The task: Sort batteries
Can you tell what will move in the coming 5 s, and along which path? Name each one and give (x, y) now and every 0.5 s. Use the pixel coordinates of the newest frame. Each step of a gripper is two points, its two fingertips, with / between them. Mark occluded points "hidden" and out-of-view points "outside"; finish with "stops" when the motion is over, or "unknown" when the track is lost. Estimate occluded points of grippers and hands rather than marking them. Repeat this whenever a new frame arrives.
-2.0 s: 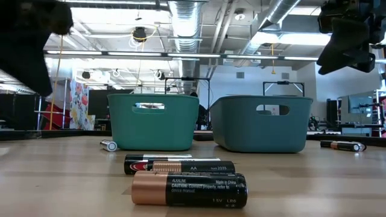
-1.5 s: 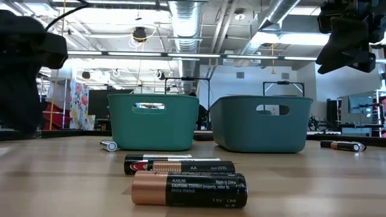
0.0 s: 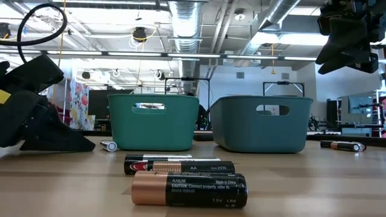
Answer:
silver and black battery: (109, 145) (109, 145) (109, 145) (109, 145) (109, 145) (109, 145) (106, 146) hidden hidden (103, 145) (97, 144)
robot's left gripper: (83, 155)/(83, 161) (91, 153)/(91, 159) (89, 153)/(91, 156) (89, 154)/(90, 157) (87, 156)/(87, 161) (90, 154)/(88, 160) (96, 156)/(96, 164) (95, 156)/(100, 163) (85, 164)/(90, 172) (83, 165)/(85, 170) (81, 165)/(83, 168)

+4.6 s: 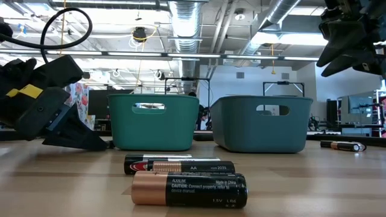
silver and black battery: (103, 145) (95, 144) (95, 140) (123, 121) (150, 102) hidden hidden hidden hidden hidden hidden
robot's left gripper: (83, 165)/(85, 169) (81, 165)/(82, 167) (66, 155)/(67, 156) (75, 100)/(76, 100) (146, 67)/(147, 66) (168, 110)/(171, 110) (169, 118)/(173, 118) (168, 119)/(175, 117) (172, 84)/(178, 80) (113, 61)/(117, 59) (63, 97)/(64, 92)
robot's right gripper: (318, 65)/(324, 75) (319, 65)/(324, 75) (318, 71)/(323, 80) (316, 77)/(321, 85) (316, 76)/(321, 85) (315, 75)/(319, 83) (315, 74)/(319, 82) (317, 74)/(321, 83) (320, 74)/(323, 83) (344, 81)/(349, 87) (315, 77)/(321, 83)

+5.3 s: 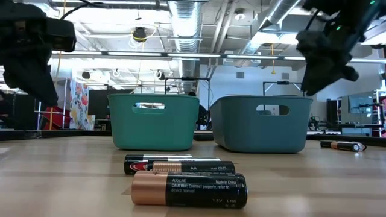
copper and black battery: (332, 144) (332, 144) (332, 144) (332, 139) (330, 125) (294, 116) (259, 107) hidden hidden hidden hidden
robot's left gripper: (54, 104)/(54, 99) (60, 105)/(58, 102) (60, 105)/(58, 102) (63, 104)/(61, 101) (66, 103)/(64, 100) (66, 103)/(64, 100) (66, 103)/(65, 100) (66, 103)/(65, 100) (70, 98)/(70, 94) (71, 99)/(70, 95) (87, 90)/(86, 87)
robot's right gripper: (301, 90)/(307, 94) (306, 117)/(315, 121) (319, 144)/(326, 143) (331, 153)/(335, 152) (325, 129)/(326, 129) (267, 75)/(267, 75) (250, 108)/(251, 108) (249, 137)/(250, 136) (246, 137)/(251, 136) (251, 89)/(258, 91) (313, 76)/(324, 77)

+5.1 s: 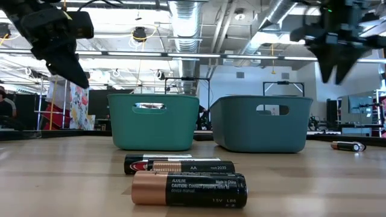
copper and black battery: (355, 146) (355, 146) (355, 146) (365, 143) (367, 128) (329, 98) (261, 69) hidden hidden hidden hidden
robot's left gripper: (88, 86)/(87, 83) (93, 73)/(91, 69) (88, 76)/(87, 73) (85, 80)/(83, 77) stops
robot's right gripper: (324, 83)/(336, 84) (347, 122)/(365, 123) (345, 138)/(363, 141) (357, 155)/(375, 156) (364, 148)/(366, 148) (327, 93)/(329, 94) (256, 67)/(256, 68) (250, 120)/(251, 120) (246, 137)/(248, 137) (245, 137)/(248, 137) (244, 131)/(250, 131)

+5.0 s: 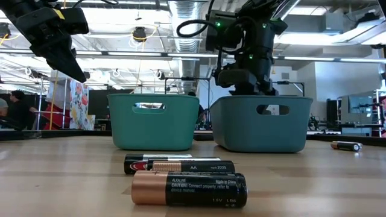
copper and black battery: (349, 145) (349, 145) (349, 145) (349, 145) (349, 145) (352, 145) (355, 145) (356, 134) (322, 92) hidden hidden
robot's right gripper: (244, 131)/(250, 131) (250, 81)/(256, 84) (331, 87)/(341, 89) (354, 130)/(368, 132) (346, 141)/(359, 143) (349, 144)/(362, 145) (358, 146)/(369, 145) (363, 152)/(364, 152) (324, 97)/(325, 97) (258, 90)/(259, 90) (254, 134)/(254, 134)

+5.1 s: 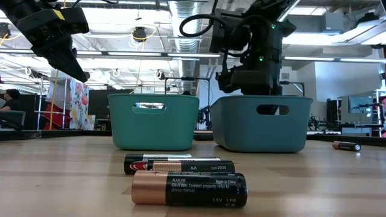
copper and black battery: (347, 146) (347, 146) (347, 146) (347, 146) (348, 146) (348, 142) (347, 118) (267, 69) hidden hidden hidden
robot's left gripper: (87, 79)/(85, 77) (86, 79)/(85, 77) (86, 79)/(85, 77) (86, 79)/(85, 77) (86, 79)/(85, 77) (86, 79)/(85, 77) (86, 79)/(85, 77) (87, 79)/(85, 77) (87, 79)/(85, 77) (86, 79)/(85, 77) (77, 87)/(76, 83)
robot's right gripper: (256, 139)/(256, 139) (253, 131)/(256, 131) (282, 88)/(288, 89) (336, 112)/(347, 113) (344, 141)/(356, 141) (348, 159)/(357, 158) (349, 123)/(350, 123) (270, 70)/(271, 71) (253, 126)/(254, 126) (253, 132)/(259, 132) (250, 132)/(262, 132)

